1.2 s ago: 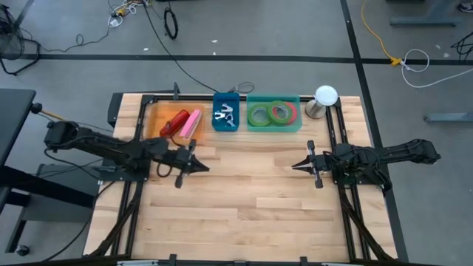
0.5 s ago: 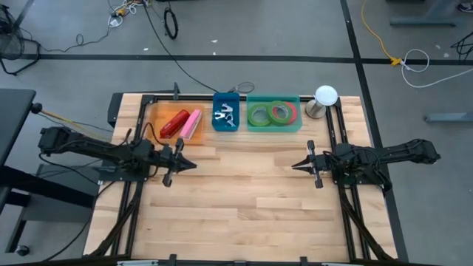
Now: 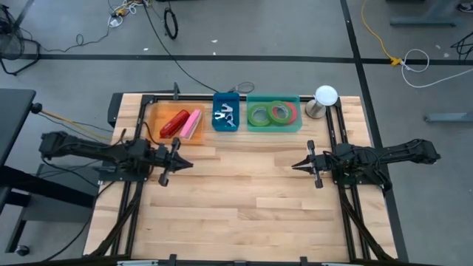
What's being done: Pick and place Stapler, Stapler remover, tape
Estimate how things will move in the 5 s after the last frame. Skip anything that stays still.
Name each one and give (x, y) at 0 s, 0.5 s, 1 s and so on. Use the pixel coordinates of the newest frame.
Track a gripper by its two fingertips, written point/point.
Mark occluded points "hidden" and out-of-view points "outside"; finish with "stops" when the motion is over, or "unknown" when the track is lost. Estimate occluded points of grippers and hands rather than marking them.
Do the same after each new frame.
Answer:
robot's left gripper: (192, 165)/(192, 165) (188, 165)/(188, 165) (186, 163)/(186, 163) (184, 162)/(184, 162) stops
robot's right gripper: (292, 168)/(292, 167) (292, 168)/(292, 167) (292, 168)/(292, 167) (292, 168)/(292, 167) (292, 168)/(292, 167) (292, 168)/(292, 167) (292, 168)/(292, 167) (294, 167)/(294, 165) (296, 162)/(295, 160) (297, 157)/(297, 156) (297, 157)/(297, 156)

